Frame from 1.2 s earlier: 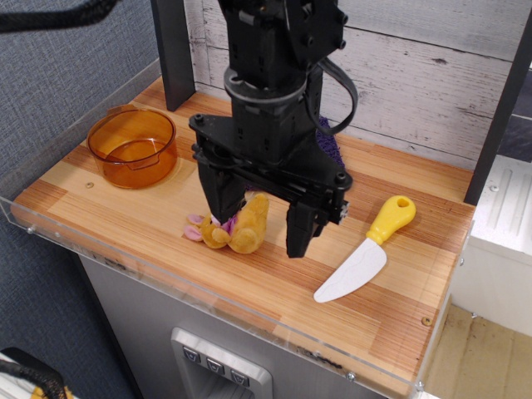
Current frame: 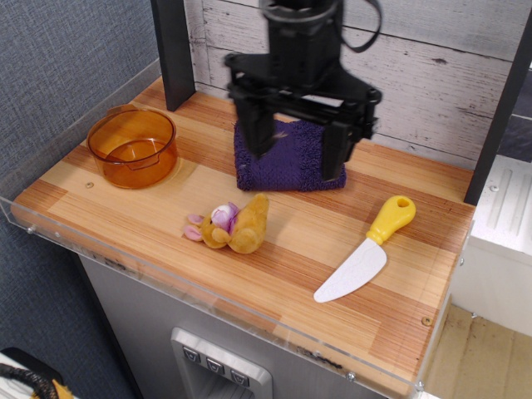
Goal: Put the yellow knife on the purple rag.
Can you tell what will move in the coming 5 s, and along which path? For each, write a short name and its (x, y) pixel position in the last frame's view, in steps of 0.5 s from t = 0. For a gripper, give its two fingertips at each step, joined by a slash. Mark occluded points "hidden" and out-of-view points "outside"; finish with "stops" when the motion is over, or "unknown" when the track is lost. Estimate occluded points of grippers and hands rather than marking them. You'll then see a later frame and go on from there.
yellow-handled toy knife: (367, 249) (367, 249) (367, 249) (367, 249) (367, 249) (369, 250) (337, 221) (297, 184) (233, 159) (199, 150) (207, 142)
black robot gripper: (258, 155)/(331, 179) (315, 161)/(375, 189) (362, 187)/(421, 217) (364, 197)/(421, 227) (359, 210)/(413, 238) (368, 223)/(408, 243) (339, 196)/(377, 210) (299, 158)/(339, 169) (231, 132)/(274, 140) (191, 128)/(233, 132) (199, 126)/(236, 128)

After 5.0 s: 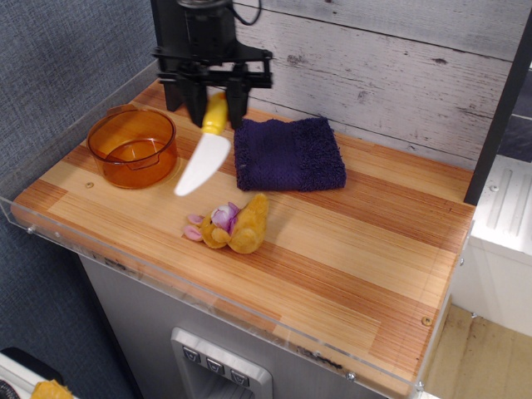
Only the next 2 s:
yellow-handled toy knife: (207, 142) (260, 143) (278, 160) stops
black robot gripper: (199, 126)/(236, 128) (250, 125)/(287, 128) (251, 128)/(303, 132) (243, 122)/(302, 128) (222, 100)/(286, 109)

